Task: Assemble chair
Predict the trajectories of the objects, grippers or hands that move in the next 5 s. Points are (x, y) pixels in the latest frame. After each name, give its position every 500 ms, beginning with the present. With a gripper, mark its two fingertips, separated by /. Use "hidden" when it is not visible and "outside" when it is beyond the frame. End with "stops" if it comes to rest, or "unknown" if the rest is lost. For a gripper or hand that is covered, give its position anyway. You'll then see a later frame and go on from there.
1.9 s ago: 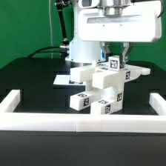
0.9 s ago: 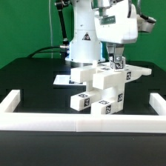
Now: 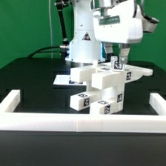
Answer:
gripper: (112, 60)/(121, 62) (108, 60)/(124, 62) (108, 60)/(133, 62) (110, 60)/(137, 61) (106, 61)/(133, 61) (108, 61)/(130, 61) (112, 61)/(125, 61) (113, 61)/(123, 61) (113, 61)/(123, 62) (114, 61)/(121, 62) (116, 61)/(119, 62)

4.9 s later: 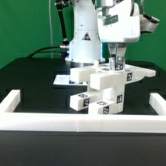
gripper: (115, 61)/(119, 62) (117, 61)/(119, 62) (114, 61)/(127, 62) (111, 61)/(132, 62) (108, 60)/(134, 61) (105, 61)/(133, 61) (112, 61)/(124, 61) (112, 61)/(124, 61) (113, 61)/(124, 62) (113, 61)/(123, 62) (115, 61)/(121, 62)

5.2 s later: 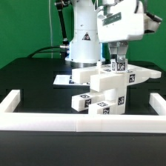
white cube nut with markers: (119, 66) (120, 67) (120, 67) (120, 67) (120, 67) (119, 67) (117, 66) (116, 66) (116, 66) stops
gripper: (115, 61)/(119, 62) (116, 62)/(119, 62) (115, 62)/(130, 62) (111, 62)/(133, 62) (105, 62)/(133, 62) (104, 62)/(132, 63) (111, 62)/(124, 63) (111, 62)/(123, 63) (111, 62)/(121, 63) (112, 62)/(121, 63) (113, 63)/(118, 63)

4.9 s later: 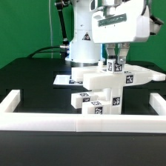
white cube nut with markers: (115, 66) (115, 67) (115, 67) (115, 67) (115, 67) (114, 67) (114, 67) (113, 67) (113, 67) (112, 67) (110, 67)
gripper: (113, 63)/(119, 63) (114, 63)/(118, 64) (113, 63)/(121, 64) (109, 63)/(126, 64) (102, 62)/(128, 64) (100, 63)/(128, 64) (100, 63)/(128, 64) (107, 63)/(119, 64) (107, 63)/(119, 64) (108, 63)/(119, 64) (107, 63)/(117, 64)

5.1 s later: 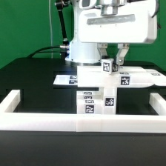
gripper: (106, 63)/(116, 64) (106, 63)/(113, 63) (102, 62)/(125, 64) (99, 62)/(125, 64) (94, 59)/(123, 61) (94, 59)/(122, 61) (92, 58)/(121, 58) (91, 59)/(120, 60) (90, 60)/(119, 60) (95, 60)/(114, 60) (103, 60)/(104, 60)

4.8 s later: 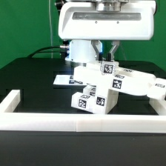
white cube nut with markers: (108, 67) (109, 67) (114, 68) (118, 69) (121, 70) (118, 69) (109, 68) (103, 67) (106, 67) (114, 69) (122, 70)
white toy chair with markers: (112, 86) (113, 86) (116, 86) (118, 87) (120, 87) (118, 87) (113, 86) (110, 86) (111, 86) (115, 87) (118, 87)
gripper: (101, 60)/(107, 60) (104, 60)/(104, 60) (95, 59)/(109, 60) (86, 56)/(115, 57) (79, 57)/(108, 58) (65, 62)/(93, 64) (50, 67)/(78, 70) (46, 72)/(73, 75) (61, 60)/(89, 62) (86, 49)/(115, 49) (80, 58)/(108, 60)

